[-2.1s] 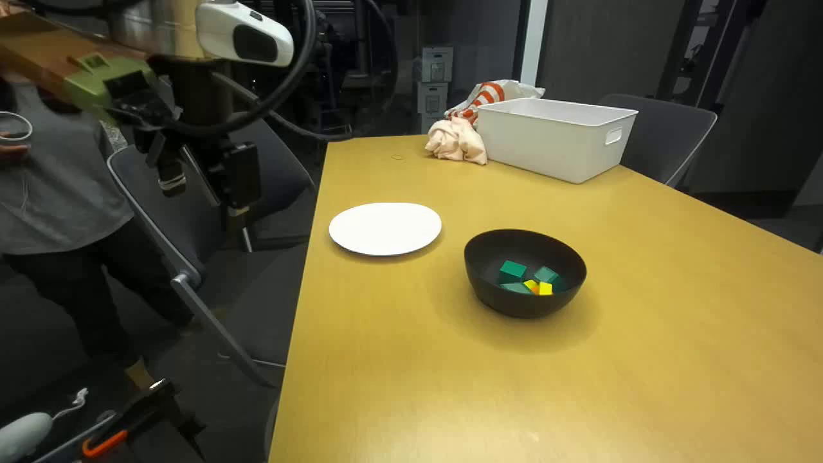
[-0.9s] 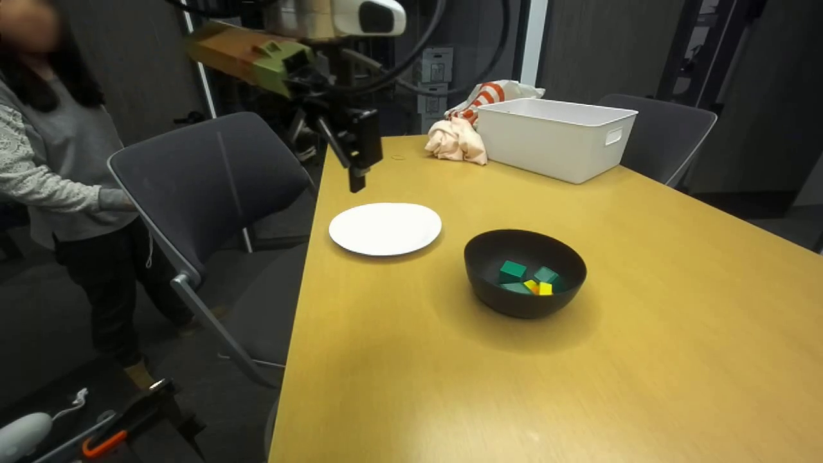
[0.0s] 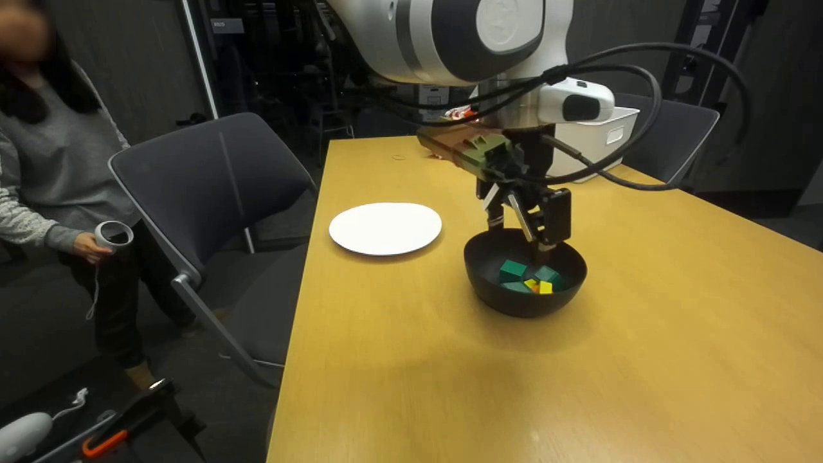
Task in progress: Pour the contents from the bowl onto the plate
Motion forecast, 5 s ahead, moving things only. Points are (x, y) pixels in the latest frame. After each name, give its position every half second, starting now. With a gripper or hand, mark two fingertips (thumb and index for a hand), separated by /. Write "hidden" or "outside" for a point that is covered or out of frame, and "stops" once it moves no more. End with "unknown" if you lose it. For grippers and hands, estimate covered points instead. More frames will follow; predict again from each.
black bowl: (525, 273) (525, 273) (525, 273) (525, 273) (514, 268) (495, 258) (500, 256) (489, 236) (452, 202) (406, 175) (395, 173)
green block: (512, 271) (512, 271) (512, 271) (512, 271) (504, 267) (490, 259) hidden hidden hidden hidden hidden
green block: (516, 291) (516, 291) (516, 291) (516, 291) (507, 284) (490, 271) hidden hidden hidden hidden hidden
human hand: (107, 242)/(113, 252) (110, 251)/(119, 262) (94, 262)/(103, 273) (91, 259)/(102, 270) (96, 241)/(109, 251) (101, 221)/(114, 229) (108, 198)/(121, 203) (111, 177)/(122, 184) (122, 151)/(134, 158) (134, 138)/(149, 143) (133, 140)/(148, 146)
gripper: (538, 262)/(496, 233) (573, 298)/(527, 260) (579, 311)/(531, 273) (578, 337)/(536, 293) (546, 311)/(531, 297) (530, 288)/(518, 278) (545, 262)/(531, 257) (538, 230)/(524, 229) (492, 185)/(479, 187) (427, 145)/(416, 150) (418, 143)/(410, 151)

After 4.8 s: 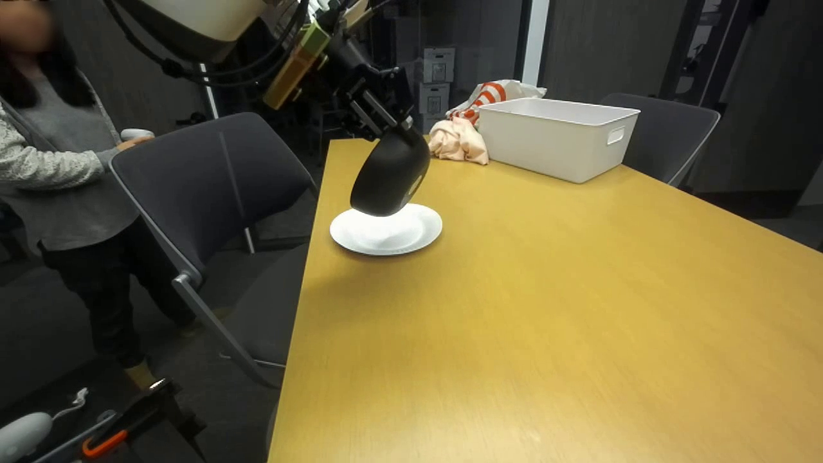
black bowl: (390, 171) (404, 175) (415, 166) (426, 162) (436, 158) (436, 153) (492, 174) (498, 227) (466, 243) (434, 240) (426, 239)
white plate: (386, 229) (386, 229) (386, 229) (386, 229) (386, 229) (386, 229) (386, 229) (386, 229) (383, 227) (374, 221) (369, 217)
green block: hidden hidden hidden (393, 222) (392, 224) (385, 216) (385, 216) (385, 216) (384, 215) (379, 211) (375, 208)
green block: hidden hidden hidden hidden (417, 202) (391, 230) (391, 230) (391, 230) (388, 229) (377, 223) (370, 220)
yellow block: hidden hidden hidden hidden hidden (409, 226) (409, 226) (409, 226) (405, 226) (393, 220) (386, 216)
human hand: (134, 141)/(149, 148) (133, 138)/(146, 144) (127, 141)/(141, 145) (122, 142)/(136, 145) (122, 136)/(135, 140) outside (123, 197)/(131, 206) (118, 218)/(125, 230) (116, 226)/(124, 240) (116, 208)/(128, 219) (118, 165)/(133, 173)
gripper: (416, 141)/(407, 148) (424, 145)/(416, 153) (425, 130)/(419, 139) (434, 126)/(429, 135) (436, 118)/(433, 129) (430, 112)/(428, 123) (505, 143)/(498, 152) (542, 213)/(530, 215) (501, 256)/(491, 251) (449, 260)/(432, 242) (454, 240)/(412, 209)

